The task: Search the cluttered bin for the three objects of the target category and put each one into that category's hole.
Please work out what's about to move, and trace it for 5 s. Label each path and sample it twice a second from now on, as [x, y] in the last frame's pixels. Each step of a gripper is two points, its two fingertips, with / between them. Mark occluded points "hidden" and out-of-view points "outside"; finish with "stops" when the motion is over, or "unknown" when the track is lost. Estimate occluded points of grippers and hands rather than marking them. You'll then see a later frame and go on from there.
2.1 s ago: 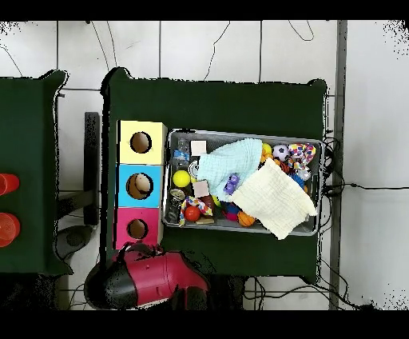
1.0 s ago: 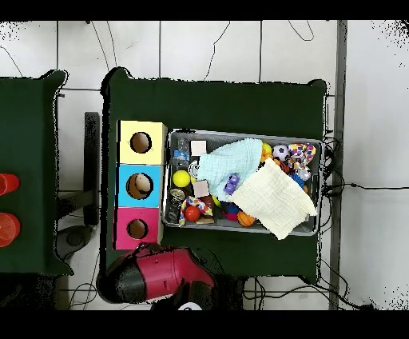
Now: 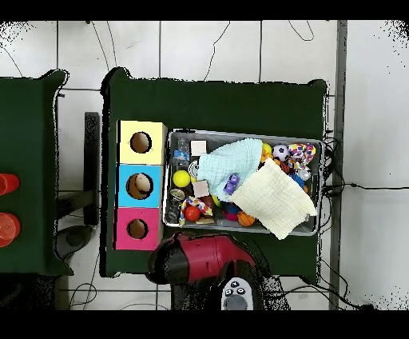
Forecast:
silver metal can: [175, 204] [175, 204] [176, 202] [178, 197] [178, 195] [178, 194] [178, 194] hidden hidden [177, 194] [177, 194]
gripper: [196, 236]/[208, 238] [194, 228]/[206, 230] [195, 217]/[207, 219] [192, 211]/[204, 213] [187, 205]/[199, 207] [185, 196]/[197, 199] [184, 189]/[196, 193] [183, 177]/[196, 181] [185, 162]/[197, 165] [185, 153]/[198, 156] [185, 157]/[196, 160]

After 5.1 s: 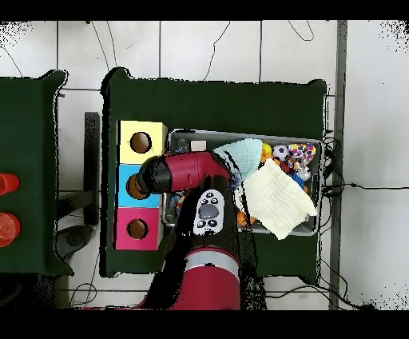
clear plastic bottle with blue label: [182, 154] [182, 154] [182, 154] [182, 154] [182, 154] [183, 152] [183, 152] [183, 152] [183, 153] [182, 155] [178, 163]
gripper: [185, 158]/[196, 161] [183, 160]/[194, 163] [183, 158]/[195, 160] [183, 157]/[194, 160] [182, 156]/[193, 159] [182, 150]/[193, 153] [182, 149]/[193, 153] [188, 151]/[188, 151] [188, 151]/[188, 151] [187, 154]/[187, 154] [182, 166]/[182, 166]

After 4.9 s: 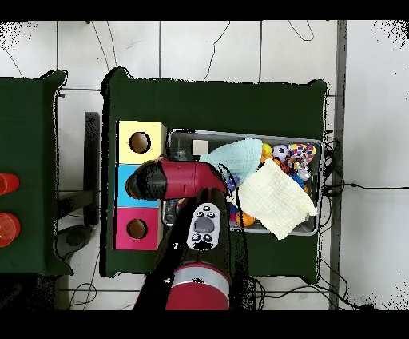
clear plastic bottle with blue label: [178, 163] hidden hidden hidden [135, 189] [137, 185] [137, 184] [140, 183] [140, 184] [140, 185] hidden
gripper: [184, 162]/[184, 162] [173, 180]/[173, 181] [156, 194]/[156, 194] [127, 202]/[127, 202] [132, 195]/[132, 195] [135, 189]/[135, 189] [136, 189]/[136, 189] [147, 185]/[147, 186] [151, 186]/[151, 186] [150, 182]/[154, 184] [143, 184]/[155, 188]

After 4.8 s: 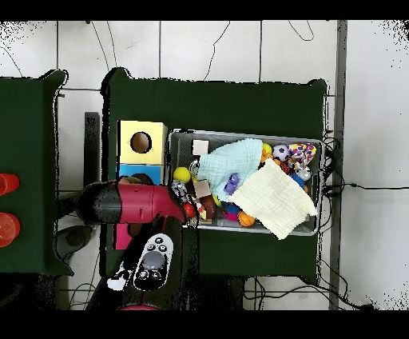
gripper: [142, 182]/[154, 187] [144, 184]/[155, 188] [141, 184]/[153, 189] [140, 185]/[152, 190] [142, 185]/[154, 190] [146, 187]/[152, 190] [153, 190]/[153, 190] [152, 190]/[152, 190] [152, 190]/[152, 190] [150, 191]/[150, 191] [144, 190]/[144, 190]

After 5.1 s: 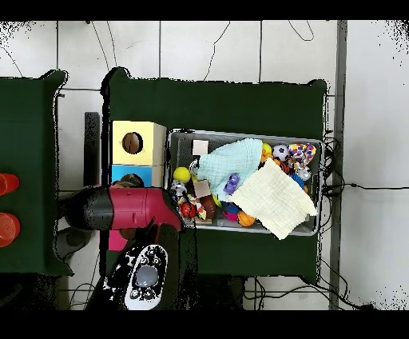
gripper: [144, 190]/[144, 190] [148, 190]/[148, 190] [151, 188]/[151, 188] [148, 184]/[148, 184] [141, 194]/[141, 194] [136, 204]/[136, 204] [171, 206]/[171, 206] [191, 206]/[193, 207] [189, 202]/[201, 208] [192, 194]/[205, 199] [185, 194]/[196, 200]

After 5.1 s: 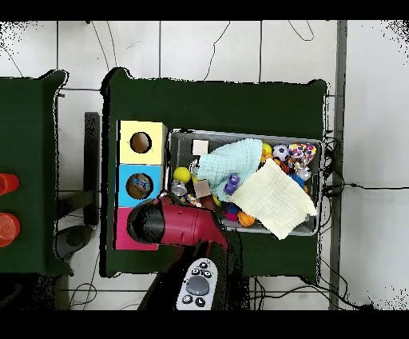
gripper: [182, 195]/[193, 202] [175, 206]/[185, 214] [181, 205]/[190, 213] [185, 203]/[195, 211] [180, 202]/[189, 211] [180, 201]/[189, 210] [181, 197]/[189, 205] [179, 198]/[186, 207] [176, 200]/[180, 212] [178, 203]/[181, 214] [179, 205]/[182, 217]

